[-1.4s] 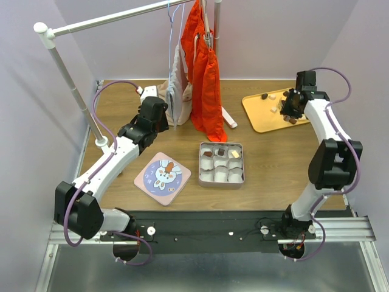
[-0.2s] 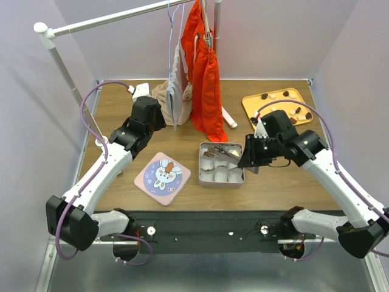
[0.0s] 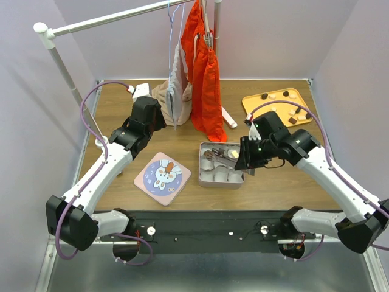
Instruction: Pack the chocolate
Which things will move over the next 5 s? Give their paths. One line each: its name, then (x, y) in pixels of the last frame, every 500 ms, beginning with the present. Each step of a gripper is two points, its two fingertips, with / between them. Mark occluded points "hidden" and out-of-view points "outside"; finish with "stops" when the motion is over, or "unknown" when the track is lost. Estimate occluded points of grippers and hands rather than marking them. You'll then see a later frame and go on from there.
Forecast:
metal tongs: (230, 161) (229, 162) (227, 163) (237, 147) (280, 118) (289, 120) (294, 120) (295, 120) (295, 120) stops
dark round chocolate: (211, 154) (210, 157) (208, 160) (208, 162) stops
robot's right gripper: (236, 168)/(241, 168) (234, 169)/(239, 169) (231, 171)/(239, 170) (239, 156)/(242, 156) (278, 125)/(282, 126) (288, 127)/(293, 129) (288, 128)/(294, 130) (291, 126)/(298, 129) (289, 126)/(296, 129) stops

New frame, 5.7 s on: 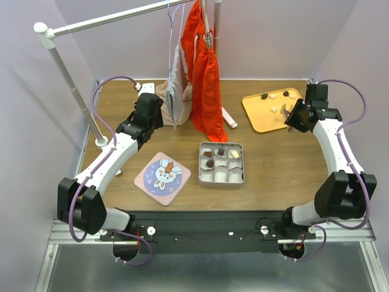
metal tongs: (288, 117) (268, 124) (246, 145) (238, 158) (237, 161) (248, 148) (270, 128) (300, 118) (300, 113) (299, 109) (299, 106)
brown square chocolate: hidden (260, 115) (232, 137) (221, 153) (222, 161) stops
robot's left gripper: (149, 118)/(157, 118) (149, 119)/(157, 117) (147, 114)/(155, 113) (146, 114)/(154, 113) (146, 114)/(153, 113) (145, 115)/(153, 113) (142, 114)/(150, 112) stops
robot's right gripper: (287, 123)/(292, 126) (270, 130)/(275, 131) (249, 151)/(254, 151) (245, 164)/(250, 164) (244, 167)/(251, 166) (246, 163)/(251, 162) (274, 131)/(279, 132) (296, 125)/(303, 128) (295, 117)/(303, 121) (296, 119)/(301, 122) (296, 115)/(300, 117)

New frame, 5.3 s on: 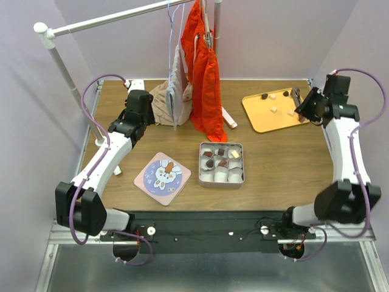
metal tongs: (298, 105) (271, 137) (257, 155) (257, 160) (256, 162) (255, 162) (253, 164) (261, 152) (272, 133) (296, 115) (305, 114)
dark oval chocolate: (295, 93) (258, 123) (239, 145) (239, 152) (239, 155) (238, 156) (236, 158) (237, 161) stops
robot's right gripper: (296, 111)/(301, 113) (275, 144)/(279, 146) (263, 161)/(267, 162) (261, 167)/(265, 168) (261, 167)/(265, 168) (260, 167)/(264, 168) (258, 168)/(263, 169) (258, 168)/(264, 169) (270, 142)/(276, 143) (292, 117)/(299, 120) (299, 120)/(306, 124)

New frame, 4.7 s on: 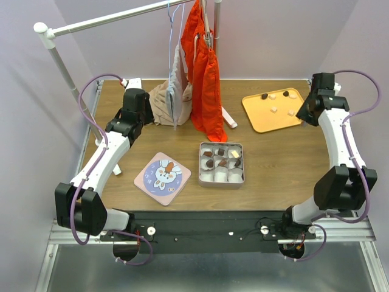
metal tongs: (305, 113) (304, 115) (302, 117) (300, 118) (301, 120) (296, 117) (260, 139) (243, 160) (235, 174) (232, 173) (229, 174)
white chocolate: hidden hidden hidden hidden hidden (292, 105) (247, 127) (224, 152) (214, 170) (210, 171) (208, 177)
robot's right gripper: (300, 118)/(307, 122) (297, 120)/(305, 124) (296, 124)/(304, 128) (295, 124)/(302, 128) (297, 126)/(300, 128) (294, 124)/(298, 126) (256, 147)/(259, 148) (253, 172)/(256, 173) (243, 182)/(247, 182) (239, 178)/(243, 178) (236, 178)/(243, 178)

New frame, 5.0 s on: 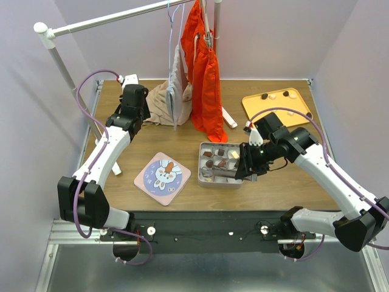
metal tongs: (229, 174) (235, 154) (277, 122) (290, 114) (293, 115) (291, 116) (291, 118) (278, 127) (262, 138) (248, 154) (248, 163)
white chocolate: (291, 113) (291, 113) hidden hidden hidden hidden hidden hidden (248, 126) (229, 144) (228, 154)
robot's right gripper: (236, 178)/(243, 178) (241, 159)/(245, 159) (274, 128)/(278, 130) (288, 120)/(294, 122) (287, 120)/(294, 124) (286, 122)/(293, 126) (287, 124)/(291, 125) (284, 121)/(288, 123) (265, 146)/(268, 148) (255, 161)/(258, 162) (255, 168)/(259, 169)

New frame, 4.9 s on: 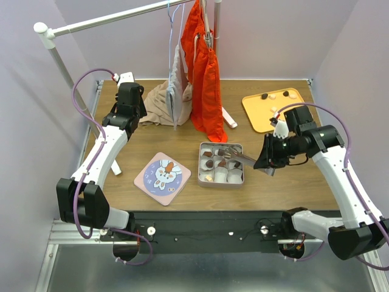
metal tongs: (248, 162) (246, 167) (245, 172) (243, 173) (252, 156) (268, 124) (276, 111) (277, 111) (275, 112) (274, 115) (272, 121)
white chocolate: (228, 153) (226, 159) (223, 167) (220, 173) stops
white chocolate: (274, 109) (274, 109) (274, 109) (274, 109) (274, 109) hidden hidden hidden hidden hidden (264, 109)
robot's right gripper: (255, 167)/(259, 168) (253, 172)/(257, 173) (252, 177)/(255, 178) (249, 177)/(255, 178) (254, 164)/(259, 164) (268, 127)/(273, 128) (273, 118)/(281, 121) (272, 117)/(277, 119) (271, 118)/(277, 120) (273, 117)/(276, 118) (272, 131)/(275, 132)

